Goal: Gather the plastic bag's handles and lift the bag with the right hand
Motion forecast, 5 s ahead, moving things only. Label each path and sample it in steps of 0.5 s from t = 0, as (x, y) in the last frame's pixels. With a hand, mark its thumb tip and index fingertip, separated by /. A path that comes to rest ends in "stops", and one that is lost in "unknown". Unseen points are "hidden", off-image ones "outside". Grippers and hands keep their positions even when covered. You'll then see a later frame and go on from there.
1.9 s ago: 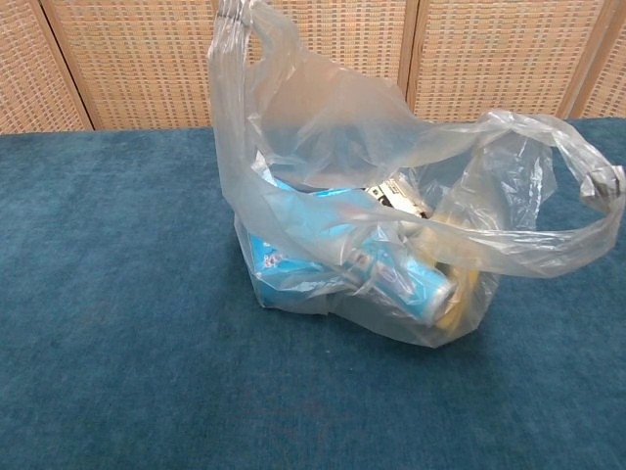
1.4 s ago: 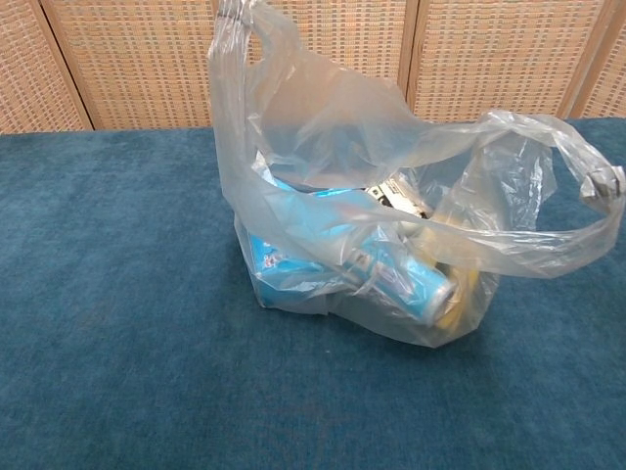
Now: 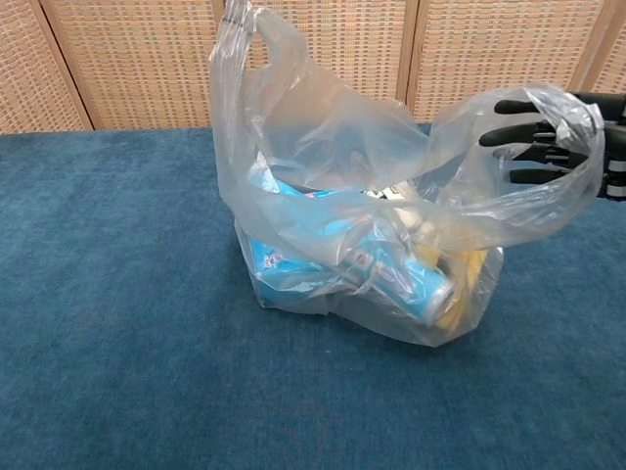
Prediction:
translucent plastic bag with groceries: (372, 186) (365, 183) (356, 192) (350, 193) (343, 184) (345, 185) (344, 181) (344, 180) (338, 177) (333, 176) (331, 172)
right robot hand: (597, 138)/(495, 108) (576, 130)/(479, 110) (521, 136)/(426, 127) (484, 140)/(391, 133) (464, 67)/(368, 67) (436, 17)/(326, 78) (397, 0)/(279, 25) (402, 0)/(296, 0) (392, 0)/(290, 0) (385, 0)/(282, 0) (378, 0)/(274, 0)

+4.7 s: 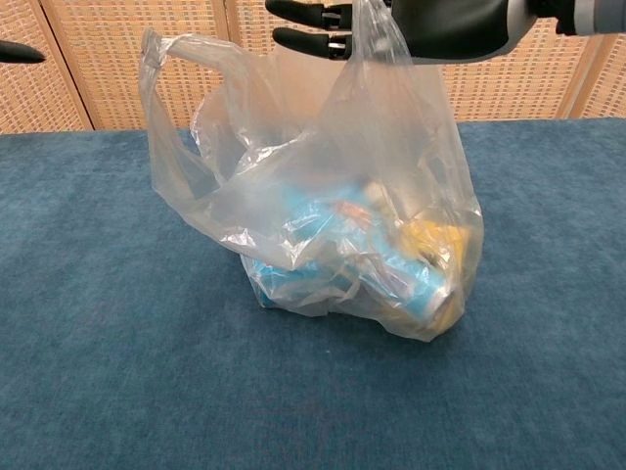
translucent plastic bag with groceries: (331, 173) (331, 171) (333, 172) (337, 173) (340, 173) (346, 170) (348, 163) (343, 159) (337, 155) stops
left robot hand: (43, 57)/(5, 0) (109, 68)/(73, 0) (158, 72)/(122, 0) (197, 75)/(164, 0) (235, 70)/(199, 0) (264, 34)/(225, 0) (269, 0)/(225, 0) (240, 0)/(191, 0) (205, 0)/(156, 0) (215, 0)/(163, 0) (232, 0)/(179, 0)
right robot hand: (379, 0)/(276, 0) (377, 0)/(272, 0) (381, 0)/(278, 0) (375, 0)/(271, 0) (366, 0)/(263, 0) (363, 0)/(260, 0) (367, 0)/(266, 0) (377, 0)/(279, 0) (381, 0)/(284, 0) (353, 0)/(254, 0) (324, 0)/(226, 0)

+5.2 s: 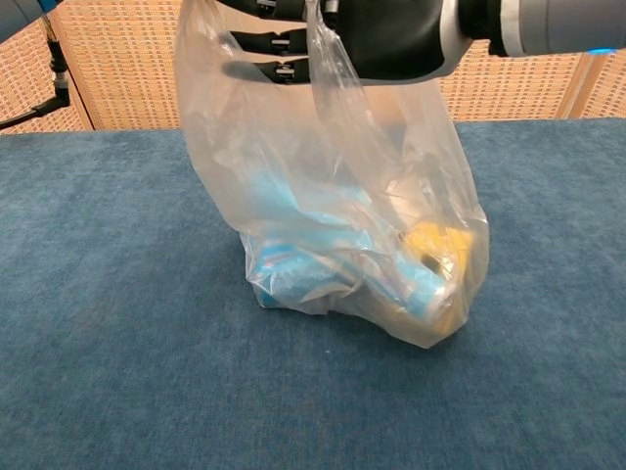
translucent plastic bag with groceries: (334, 157) (322, 157) (321, 156) (319, 158) (317, 161) (315, 162) (313, 163) (311, 163) stops
left robot hand: (243, 0)/(191, 0) (251, 0)/(205, 0) (245, 0)/(201, 0) (247, 0)/(203, 0) (255, 0)/(214, 0) (261, 0)/(225, 0) (265, 0)/(233, 0) (267, 2)/(242, 0) (269, 8)/(250, 0) (266, 9)/(250, 0) (249, 4)/(235, 0)
right robot hand: (313, 0)/(215, 0) (304, 0)/(206, 0) (328, 0)/(230, 0) (308, 0)/(207, 0) (291, 0)/(193, 0) (277, 0)/(182, 2) (262, 0)/(167, 4) (248, 0)/(158, 0) (241, 0)/(156, 0) (232, 0)/(156, 0) (232, 0)/(158, 0)

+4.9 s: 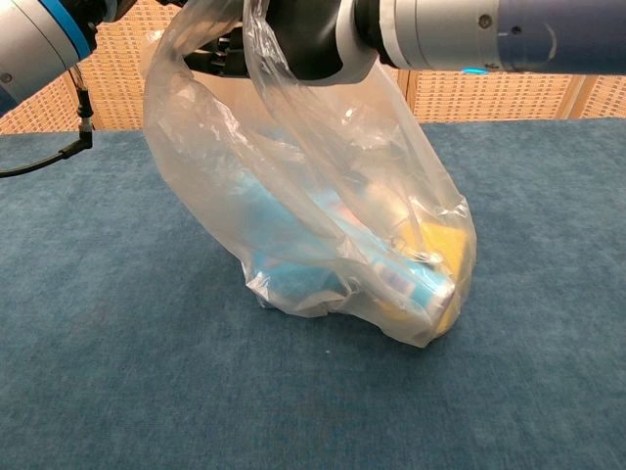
translucent plastic bag with groceries: (306, 162) (307, 162) (310, 160) (313, 158) (309, 153) (309, 145) (316, 141) (320, 138) (320, 138) (317, 139) (317, 134)
left robot hand: (254, 5)/(240, 0) (227, 0)/(215, 0) (201, 8)/(196, 0) outside outside outside outside outside outside outside outside
right robot hand: (231, 0)/(156, 0) (235, 0)/(162, 0) (240, 0)/(171, 0) (245, 0)/(188, 0) (239, 0)/(197, 0) (236, 0)/(203, 0) (240, 0)/(215, 0) outside outside outside outside

